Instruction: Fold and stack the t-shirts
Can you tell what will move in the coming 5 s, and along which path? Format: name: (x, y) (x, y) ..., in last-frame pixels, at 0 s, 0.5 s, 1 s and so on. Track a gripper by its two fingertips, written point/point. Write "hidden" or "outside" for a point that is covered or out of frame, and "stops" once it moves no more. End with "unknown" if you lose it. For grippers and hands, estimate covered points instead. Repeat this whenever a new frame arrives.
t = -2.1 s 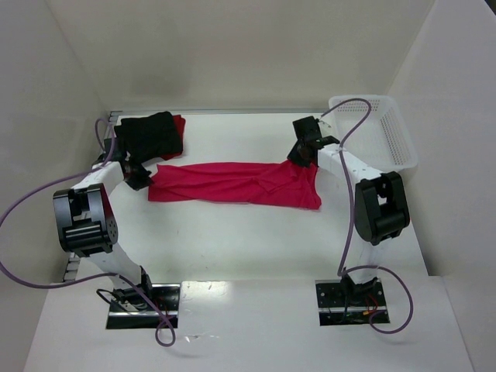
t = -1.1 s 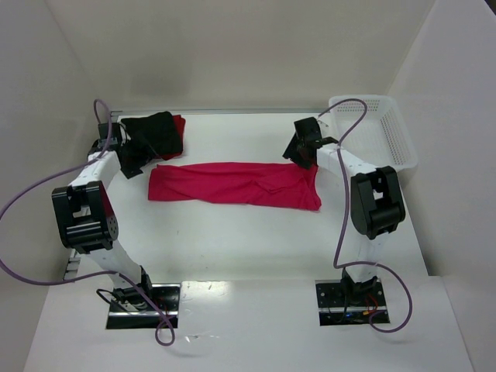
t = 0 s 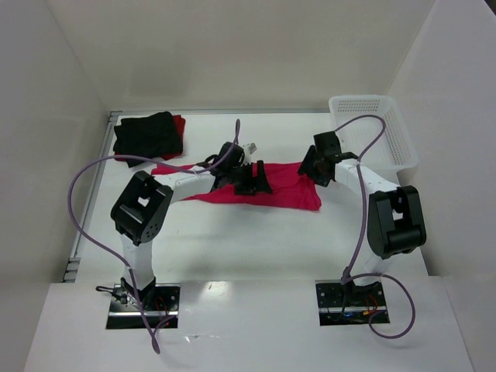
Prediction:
robot's left gripper: (255, 194)/(271, 192) (259, 187)/(274, 183) (264, 189)/(277, 184) (267, 187)/(273, 184) (267, 185)/(268, 184) (258, 177)/(259, 177) (259, 165)/(260, 165) stops
robot's right gripper: (300, 174)/(315, 181) (294, 170)/(307, 177) (294, 173)/(304, 179) (297, 180)/(303, 182) (301, 180)/(302, 180) (298, 164)/(299, 165) (292, 162)/(297, 165) (291, 176)/(298, 180) (288, 178)/(295, 182) (289, 181)/(289, 181) (285, 159)/(285, 159)

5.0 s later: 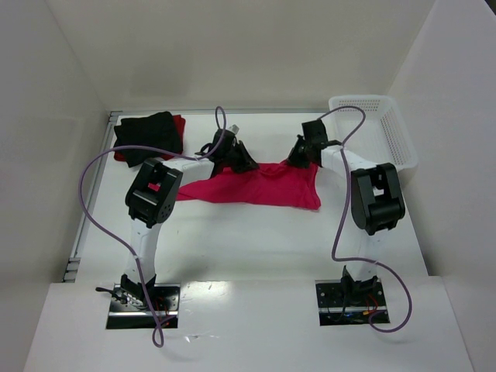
crimson t-shirt: (241, 184) (242, 182) (242, 182) (242, 182) (242, 182) (242, 182) (239, 178) (236, 178) (239, 189) (248, 197) (250, 197)
robot's left gripper: (257, 167)/(258, 166) (250, 163)/(255, 160) (240, 162)/(253, 153) (207, 143)/(227, 139) (183, 189)/(203, 182) (185, 186)/(186, 186) (185, 190)/(185, 190) (200, 201)/(200, 201) (231, 232)/(231, 232) (250, 234)/(250, 234) (242, 205)/(254, 210)
robot's right gripper: (287, 164)/(287, 164) (283, 158)/(283, 158) (272, 142)/(290, 152) (286, 142)/(301, 149) (290, 171)/(290, 171) (291, 186)/(291, 186) (284, 170)/(284, 170) (274, 152)/(274, 152) (270, 144)/(270, 144) (265, 132)/(265, 132) (284, 133)/(284, 133)

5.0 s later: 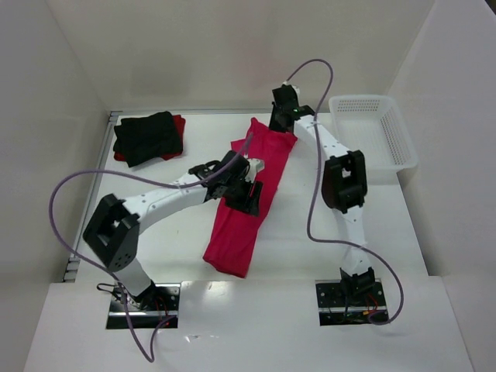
robot's left gripper: (245, 210)/(258, 215) (239, 227)/(239, 227) (239, 241)/(239, 241) (253, 246)/(253, 246) (265, 241)/(267, 243) (247, 201)/(266, 212) (223, 242)/(244, 245) (226, 249)/(247, 248) (233, 249)/(251, 251) (228, 253)/(247, 256) (235, 259)/(239, 260)
robot's right gripper: (275, 129)/(275, 129) (287, 153)/(287, 153) (288, 146)/(288, 146) (281, 138)/(281, 138) (274, 134)/(274, 134) (272, 105)/(295, 110) (273, 172)/(294, 177) (279, 237)/(288, 240) (270, 261)/(280, 264) (270, 264)/(283, 269) (274, 263)/(275, 263)

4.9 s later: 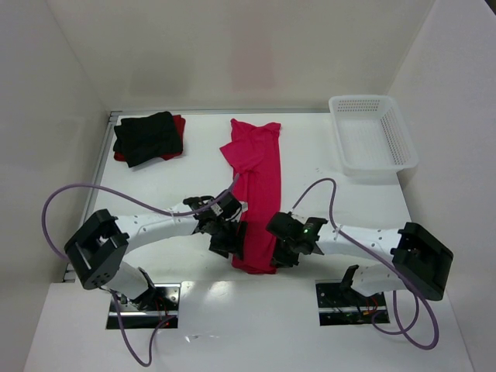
robot's left gripper: (229, 257)/(242, 259) (237, 260)/(237, 260) (230, 261)/(230, 261) (229, 262)/(241, 264) (237, 266)/(239, 266) (232, 265)/(232, 265) (226, 270)/(226, 270) (215, 271)/(232, 272) (220, 212)/(241, 211) (218, 154)/(236, 151) (220, 133)/(235, 134)
robot's right gripper: (271, 264)/(276, 265) (276, 260)/(276, 260) (281, 261)/(281, 261) (281, 261)/(282, 261) (282, 262)/(282, 262) (283, 262)/(283, 262) (284, 263)/(284, 263) (273, 262)/(290, 268) (264, 208)/(286, 218) (281, 144)/(300, 152) (273, 131)/(288, 134)

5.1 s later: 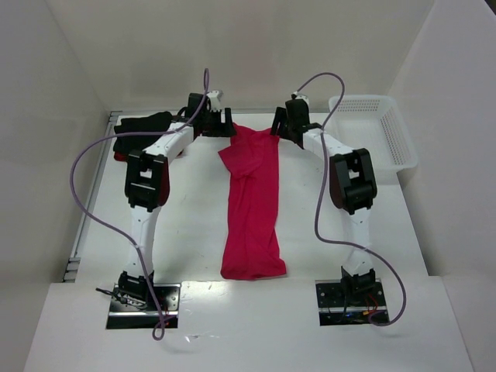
crimson t-shirt: (253, 201) (253, 201) (253, 201) (254, 199) (254, 191) stops
robot's left gripper: (220, 133)/(235, 134) (226, 123)/(240, 122) (229, 129)/(243, 129) (234, 135)/(236, 135) (233, 121)/(234, 121) (216, 121)/(232, 120) (211, 103)/(232, 106) (208, 172)/(230, 173) (215, 223)/(234, 222) (219, 243)/(237, 242) (218, 260)/(237, 259)
robot's right gripper: (273, 131)/(288, 134) (272, 130)/(284, 133) (274, 128)/(279, 129) (277, 125)/(277, 125) (276, 116)/(276, 116) (267, 113)/(287, 116) (287, 107)/(311, 110) (293, 154)/(315, 160) (266, 223)/(286, 229) (273, 256)/(292, 264) (277, 258)/(295, 266)

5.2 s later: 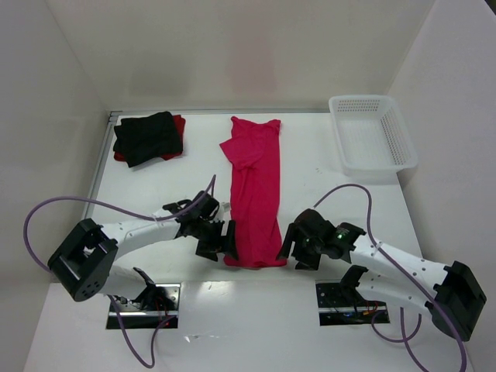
crimson t-shirt: (254, 192) (254, 192) (254, 192) (254, 192) (254, 188) (254, 176) (254, 166) (255, 162) stops
robot's left gripper: (218, 260)/(237, 259) (221, 257)/(239, 256) (225, 257)/(239, 255) (232, 260)/(232, 260) (234, 250)/(234, 250) (236, 209)/(236, 209) (234, 176)/(234, 176) (232, 167)/(232, 167) (226, 163)/(238, 159) (224, 156)/(234, 154) (243, 174)/(243, 174)
robot's right gripper: (277, 258)/(295, 266) (277, 254)/(292, 261) (275, 254)/(286, 259) (281, 258)/(281, 258) (277, 245)/(277, 245) (270, 208)/(270, 208) (285, 168)/(285, 168) (278, 160)/(278, 160) (271, 151)/(285, 158) (278, 153)/(285, 156) (278, 165)/(279, 165)

